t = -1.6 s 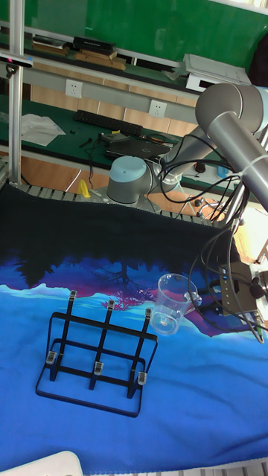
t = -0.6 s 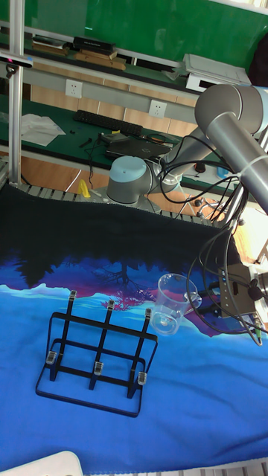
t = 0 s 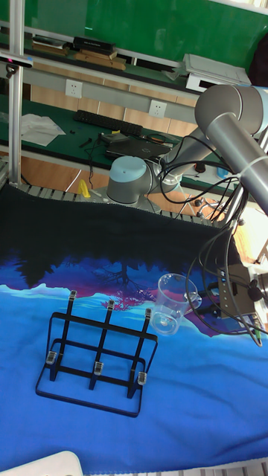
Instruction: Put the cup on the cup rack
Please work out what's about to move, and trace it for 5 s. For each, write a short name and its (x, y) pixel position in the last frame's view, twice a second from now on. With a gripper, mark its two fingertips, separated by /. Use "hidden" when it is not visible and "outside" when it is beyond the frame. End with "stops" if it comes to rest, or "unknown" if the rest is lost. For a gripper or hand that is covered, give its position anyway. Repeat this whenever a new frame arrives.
clear plastic cup with handle: (174, 304) (174, 304) (174, 304) (174, 304) (174, 304) (173, 303) (173, 303) (171, 303) (168, 303) (165, 303) (163, 303)
robot gripper: (193, 295)/(194, 312) (193, 296)/(194, 313) (193, 297)/(193, 315) (193, 297)/(193, 314) (192, 299)/(193, 313) (191, 302)/(191, 312) (190, 305)/(190, 311) (189, 306)/(189, 311) (187, 305)/(187, 310) (186, 304)/(186, 310) (185, 304)/(185, 309)

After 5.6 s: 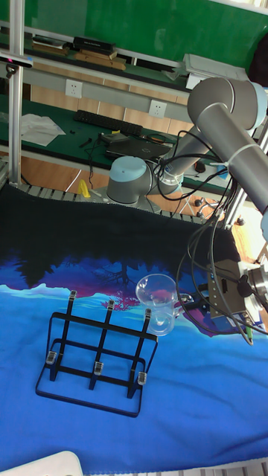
clear plastic cup with handle: (160, 303) (159, 303) (157, 303) (156, 304) (155, 305) (154, 306) (155, 307) (157, 309) (158, 308) (159, 307) (161, 305)
robot gripper: (183, 303)/(184, 308) (183, 302)/(183, 306) (182, 300)/(182, 305) (180, 298)/(181, 303) (178, 297)/(179, 302) (176, 296)/(177, 300) (174, 295)/(175, 299) (172, 293)/(173, 297) (172, 291)/(174, 295) (174, 289)/(175, 293) (175, 287)/(176, 291)

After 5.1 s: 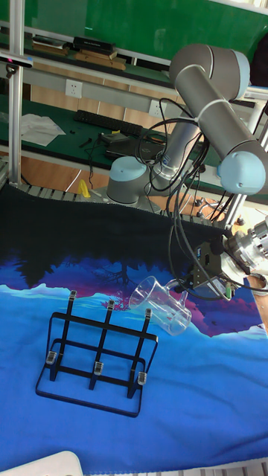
clear plastic cup with handle: (161, 304) (170, 306) (177, 307) (180, 309) (183, 310) (190, 314) (198, 319) (201, 321) (204, 324) (207, 325) (208, 327)
robot gripper: (175, 287)/(176, 291) (180, 287)/(182, 291) (185, 288)/(186, 291) (189, 289)/(190, 292) (193, 290)/(195, 293) (200, 294)/(201, 298) (206, 299)/(207, 302) (209, 301)/(210, 304) (212, 303)/(213, 307) (214, 305)/(215, 308) (215, 306)/(217, 310)

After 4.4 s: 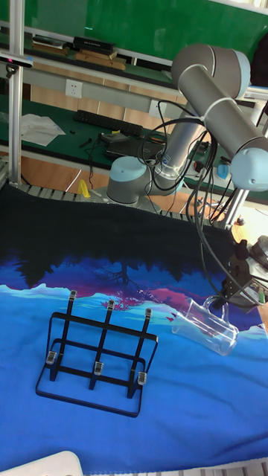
clear plastic cup with handle: (206, 325) (207, 327) (209, 328) (204, 321) (195, 309) (192, 305) (189, 300) (193, 302) (199, 305) (205, 308) (199, 308)
robot gripper: (214, 304)/(215, 308) (215, 306)/(216, 309) (216, 307)/(218, 311) (211, 301)/(213, 304) (202, 289)/(204, 293) (200, 285)/(201, 288) (198, 280)/(199, 283) (201, 281)/(203, 284) (207, 284)/(208, 288) (212, 288)/(213, 291) (206, 287)/(208, 290)

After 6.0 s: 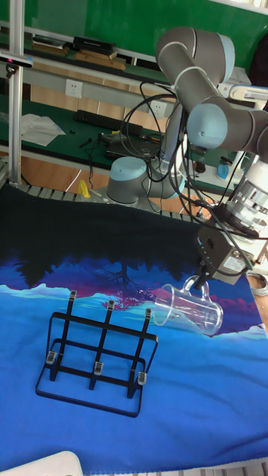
clear plastic cup with handle: (189, 307) (185, 305) (180, 302) (181, 306) (184, 314) (187, 320) (189, 323) (191, 326) (192, 327) stops
robot gripper: (196, 286)/(197, 289) (191, 283)/(192, 286) (186, 280)/(187, 283) (186, 284)/(188, 287) (190, 293)/(191, 295) (193, 299)/(194, 302) (195, 302)/(197, 305) (198, 304)/(199, 307) (199, 305)/(200, 308) (200, 305)/(202, 308) (202, 305)/(203, 308)

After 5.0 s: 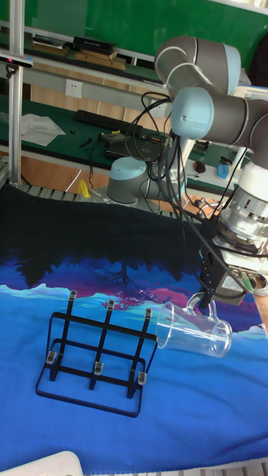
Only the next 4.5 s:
clear plastic cup with handle: (194, 327) (190, 326) (186, 324) (182, 323) (181, 326) (180, 325) (179, 324) (178, 322) stops
robot gripper: (202, 305)/(203, 308) (198, 304)/(199, 307) (193, 303)/(194, 306) (189, 302)/(190, 304) (187, 304)/(188, 307) (184, 303)/(185, 306) (181, 301)/(182, 305) (178, 300)/(180, 303) (176, 299)/(178, 303) (175, 299)/(176, 302)

